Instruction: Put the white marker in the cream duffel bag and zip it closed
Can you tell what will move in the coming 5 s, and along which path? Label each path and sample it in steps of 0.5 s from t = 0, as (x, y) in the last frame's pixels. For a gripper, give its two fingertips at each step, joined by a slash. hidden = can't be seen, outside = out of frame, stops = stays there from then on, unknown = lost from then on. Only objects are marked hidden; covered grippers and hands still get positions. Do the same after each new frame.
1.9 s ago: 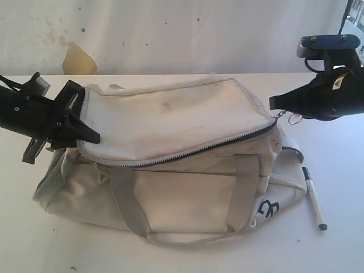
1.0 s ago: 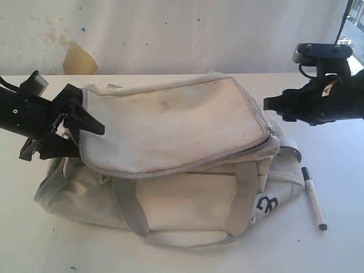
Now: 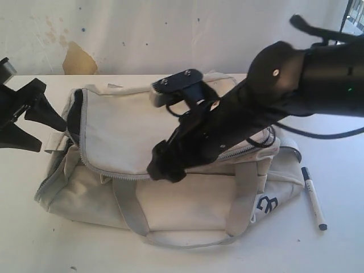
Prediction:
cream duffel bag: (170, 160) (170, 160) (170, 160) (170, 160) (170, 159) (173, 152) (178, 145) (184, 146) stops
robot's left gripper: (42, 149)/(69, 129) (37, 152)/(65, 133) stops
robot's right gripper: (151, 174)/(180, 154) (102, 192)/(123, 157) (98, 182)/(114, 148) (104, 167)/(105, 164) (129, 116)/(131, 113) (181, 56)/(183, 54) (191, 42)/(192, 40) (209, 61)/(210, 59) (198, 69)/(221, 58) (193, 62)/(218, 59) (187, 63)/(210, 62)

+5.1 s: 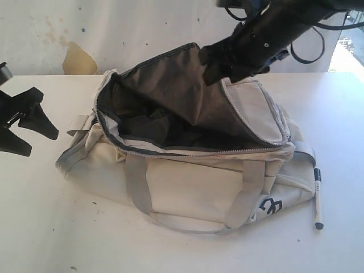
white marker: (318, 199) (318, 199) (318, 199) (318, 199) (319, 200) (322, 203) (326, 207) (326, 202) (312, 166) (279, 130) (209, 111)
robot's left gripper: (33, 153)/(61, 137) (20, 145)/(52, 132) (20, 149)/(55, 142) (21, 148)/(56, 141) (21, 148)/(56, 141) (21, 148)/(56, 141) (21, 148)/(56, 141) (21, 148)/(56, 141) (21, 147)/(56, 141) (21, 145)/(56, 138) (21, 144)/(56, 137)
robot's right gripper: (203, 79)/(227, 77) (268, 129)/(299, 123) (306, 197)/(340, 194) (297, 200)/(329, 200) (301, 199)/(331, 200) (301, 202)/(326, 201) (311, 203)/(319, 203) (323, 207)/(333, 207) (329, 174)/(340, 173) (278, 136)/(286, 135) (206, 117)/(213, 116)

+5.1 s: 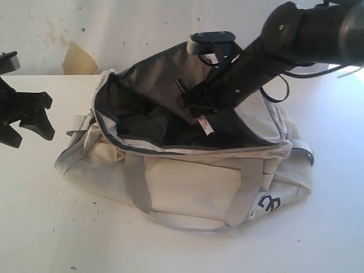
white marker: (195, 108) (158, 104) (141, 110) stops
robot's right gripper: (191, 113)/(198, 111) (154, 110)/(160, 106) (141, 112)/(145, 107) (143, 110)/(152, 97) (140, 105)/(153, 93) (145, 128)/(158, 117) (160, 135)/(161, 135) (173, 89)/(178, 86) (191, 56)/(219, 50) (199, 73)/(202, 72) (184, 81)/(184, 80)

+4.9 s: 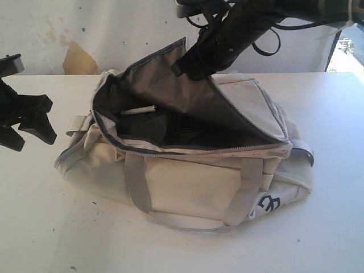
robot's left gripper: (24, 147)/(57, 141) (24, 147)/(57, 141) (24, 147)/(57, 141) (22, 144)/(56, 138) (36, 130)/(66, 129) (97, 130)/(123, 139) (108, 127)/(133, 137) stops
robot's right gripper: (190, 76)/(190, 76) (167, 103)/(170, 97) (146, 135)/(157, 115) (152, 140)/(170, 124) (213, 114)/(237, 106) (263, 96)/(289, 98) (278, 125)/(298, 129) (313, 171)/(326, 163) (290, 165)/(298, 153) (280, 160)/(289, 149) (270, 153)/(281, 145)

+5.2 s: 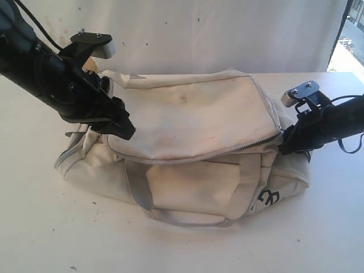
cream duffel bag: (183, 148) (183, 148) (184, 149) (185, 152) (184, 158) stops
robot's left gripper: (109, 125)/(134, 136) (109, 124)/(134, 135) (110, 119)/(135, 130) (114, 120)/(139, 129) (121, 120)/(145, 129) (129, 125)/(152, 135) (134, 128)/(160, 140) (134, 129)/(161, 142) (192, 104)/(218, 131) (215, 113)/(244, 133) (224, 122)/(250, 142)
robot's right gripper: (274, 147)/(280, 143) (289, 136)/(296, 131) (289, 145)/(296, 142) (296, 157)/(304, 155) (265, 184)/(274, 183) (225, 164)/(234, 167) (209, 180)/(219, 183) (209, 171)/(242, 182) (263, 167)/(303, 168) (268, 122)/(307, 128) (269, 119)/(307, 128)

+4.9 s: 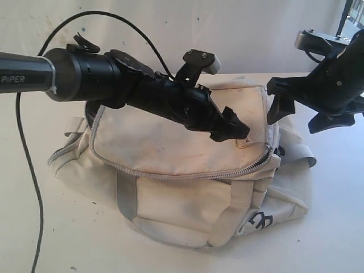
cream duffel bag: (183, 160) (183, 160) (183, 160) (183, 160) (183, 160) (183, 160) (183, 160) (183, 158) (184, 156) (184, 154) (183, 151)
robot's left gripper: (224, 117)/(252, 134) (234, 126)/(254, 151) (242, 131)/(259, 155) (247, 142)/(255, 154) (242, 142)/(250, 153) (242, 155)/(249, 166) (245, 157)/(252, 168) (238, 173)/(244, 183) (190, 163)/(196, 175) (129, 121)/(139, 131) (85, 105)/(97, 114)
robot's right gripper: (268, 121)/(307, 128) (273, 112)/(310, 125) (273, 112)/(310, 124) (273, 112)/(310, 124) (268, 111)/(300, 124) (254, 120)/(279, 133) (263, 134)/(267, 136) (262, 127)/(264, 128) (270, 117)/(272, 119) (273, 118)/(275, 120) (273, 119)/(275, 120)

